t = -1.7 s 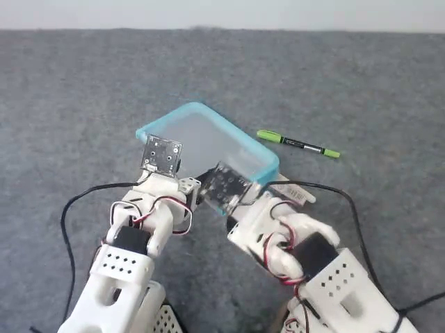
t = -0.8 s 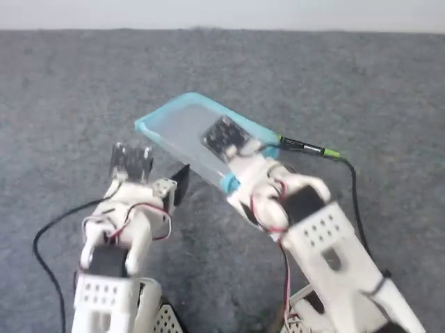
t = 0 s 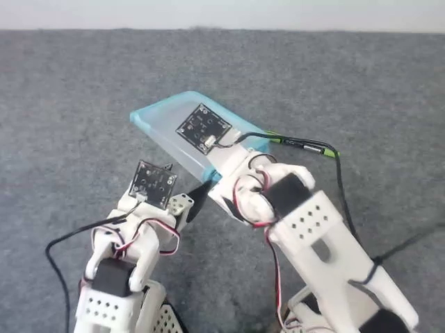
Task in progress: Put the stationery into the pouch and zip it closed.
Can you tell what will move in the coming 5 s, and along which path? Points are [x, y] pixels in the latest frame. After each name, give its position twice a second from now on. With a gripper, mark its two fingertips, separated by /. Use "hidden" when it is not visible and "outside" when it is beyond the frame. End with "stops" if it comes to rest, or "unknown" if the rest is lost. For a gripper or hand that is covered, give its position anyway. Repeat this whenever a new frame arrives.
translucent blue-trimmed zipper pouch: [202, 137] [223, 130] [245, 124] [248, 120] [243, 127] [244, 147] [244, 163] [240, 146] [218, 127] [248, 137] [270, 138]
green and black marker: [298, 144] [298, 144] [298, 144] [298, 144] [298, 144] [298, 144] [298, 144] [298, 144] [298, 145] [296, 149] [296, 155]
left gripper: [172, 164]/[212, 180] [178, 167]/[210, 178] [184, 170]/[207, 177] [173, 163]/[193, 168] [157, 155]/[179, 159] [153, 152]/[175, 155] [152, 148]/[173, 150] [179, 159]/[198, 167] [196, 169]/[213, 176] [155, 155]/[175, 156] [134, 150]/[154, 149]
right gripper: [222, 178]/[231, 171] [226, 184]/[234, 177] [229, 190]/[238, 183] [241, 190]/[249, 184] [250, 190]/[259, 183] [250, 194]/[259, 187] [230, 211]/[239, 204] [215, 190]/[224, 182] [187, 151]/[195, 144] [203, 158]/[211, 151] [255, 173]/[263, 167]

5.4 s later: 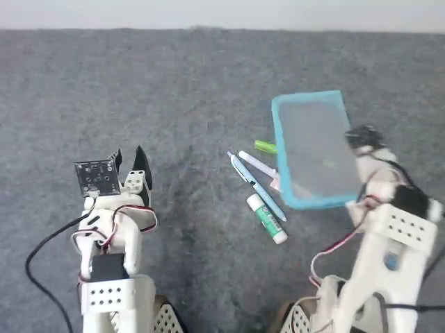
translucent blue-trimmed zipper pouch: [317, 149] [322, 153] [323, 154] [323, 154] [328, 154] [334, 154] [333, 134] [307, 125] [261, 151] [263, 161] [247, 154]
left gripper: [120, 148]/[139, 145] [120, 148]/[139, 145] [123, 148]/[142, 145] [124, 148]/[143, 145] [123, 148]/[143, 145] [123, 148]/[142, 145] [122, 148]/[142, 145] [120, 147]/[143, 144] [125, 147]/[153, 147] [171, 156]/[197, 166] [199, 171]/[222, 183]
right gripper: [355, 194]/[363, 193] [359, 195]/[370, 194] [346, 207]/[363, 206] [355, 210]/[368, 209] [373, 203]/[383, 203] [392, 193]/[400, 194] [367, 152]/[376, 152] [299, 135]/[308, 131] [226, 180]/[235, 173] [230, 198]/[240, 191] [217, 184]/[226, 177]

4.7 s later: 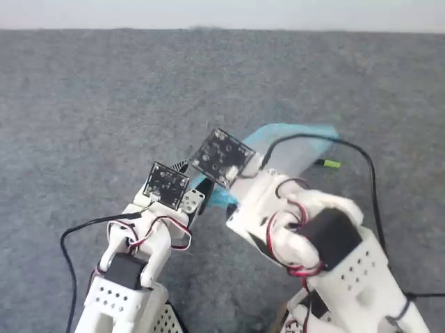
translucent blue-trimmed zipper pouch: [264, 165] [235, 146] [232, 144] [237, 148] [231, 146] [241, 135] [246, 140] [251, 143] [251, 145] [249, 147] [244, 138]
green and black marker: [298, 157] [299, 158] [300, 158] [302, 159] [307, 159] [308, 160] [312, 158] stops
lavender and cream pen with tag: hidden hidden hidden hidden hidden [284, 173] [288, 167] [289, 165] stops
green and white glue stick: hidden [267, 219] hidden hidden hidden hidden hidden [282, 221] hidden hidden [282, 221]
left gripper: [190, 160]/[214, 173] [204, 178]/[227, 190] [194, 170]/[215, 187] [189, 163]/[205, 178] [176, 161]/[198, 174] [147, 152]/[168, 156] [120, 146]/[141, 140] [143, 153]/[167, 151] [163, 162]/[195, 169] [179, 169]/[221, 187] [182, 171]/[227, 191]
right gripper: [232, 205]/[241, 198] [206, 170]/[215, 162] [202, 172]/[211, 164] [202, 180]/[211, 172] [189, 165]/[198, 157] [197, 186]/[206, 178] [229, 199]/[238, 193] [244, 202]/[253, 196] [242, 201]/[251, 194] [237, 198]/[246, 191] [233, 184]/[242, 177]

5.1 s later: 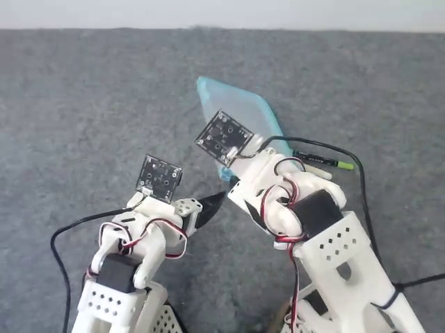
translucent blue-trimmed zipper pouch: [243, 135] [243, 142] [242, 137] [240, 131] [236, 130] [236, 130] [235, 128] [235, 128] [236, 126] [238, 123] [239, 132]
left gripper: [181, 171]/[227, 191] [188, 175]/[231, 200] [177, 165]/[221, 188] [167, 159]/[209, 176] [153, 153]/[197, 165] [152, 153]/[199, 163] [145, 153]/[193, 159] [120, 154]/[168, 152] [97, 153]/[145, 144] [97, 153]/[145, 144] [108, 155]/[156, 148]
right gripper: [232, 180]/[241, 174] [225, 193]/[234, 186] [224, 202]/[233, 195] [223, 213]/[237, 203] [224, 213]/[244, 199] [219, 214]/[240, 199] [214, 217]/[235, 202] [213, 212]/[233, 198] [211, 201]/[227, 191] [218, 193]/[227, 186] [226, 195]/[234, 189]

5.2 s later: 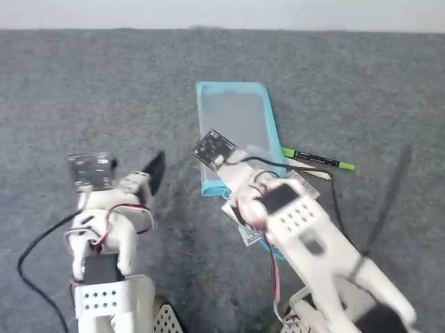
translucent blue-trimmed zipper pouch: [240, 137] [241, 144] [242, 150] [242, 152] [240, 152] [235, 150] [226, 151] [223, 151] [220, 152] [214, 150] [208, 149]
left gripper: [115, 157]/[163, 150] [150, 168]/[196, 176] [177, 176]/[221, 197] [173, 175]/[218, 194] [174, 170]/[213, 192] [176, 166]/[202, 184] [177, 166]/[190, 176] [174, 165]/[191, 178] [172, 164]/[191, 178] [166, 163]/[181, 175] [159, 162]/[171, 171]
right gripper: [230, 198]/[238, 191] [234, 200]/[242, 194] [237, 203]/[245, 197] [237, 207]/[245, 200] [228, 217]/[237, 210] [224, 227]/[233, 220] [234, 221]/[243, 214] [239, 216]/[247, 209] [243, 211]/[251, 205] [251, 206]/[260, 200] [260, 202]/[269, 196]

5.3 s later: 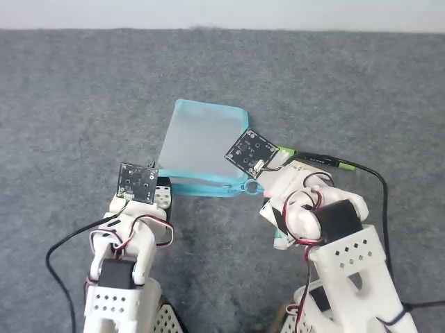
translucent blue-trimmed zipper pouch: [204, 148] [194, 149] [180, 144] [179, 143] [179, 143] [179, 143] [179, 143] [183, 143] [191, 142] stops
green and black marker: [313, 157] [313, 157] [313, 157] [313, 157] [313, 157] [312, 157] [318, 156] [330, 152] [344, 148] [268, 185] [238, 214]
left gripper: [155, 162]/[165, 169] [145, 161]/[155, 168] [132, 159]/[142, 165] [130, 157]/[140, 162] [129, 157]/[140, 162] [129, 157]/[140, 162] [129, 157]/[140, 162] [135, 157]/[145, 162] [145, 157]/[154, 162] stops
right gripper: [265, 199]/[274, 194] [284, 199]/[302, 190] [311, 175]/[332, 167] [315, 165]/[336, 150] [322, 166]/[335, 149] [323, 165]/[330, 154] [328, 166]/[334, 160] [340, 168]/[347, 163] [353, 171]/[361, 165] [286, 207]/[294, 200] [260, 231]/[267, 223]

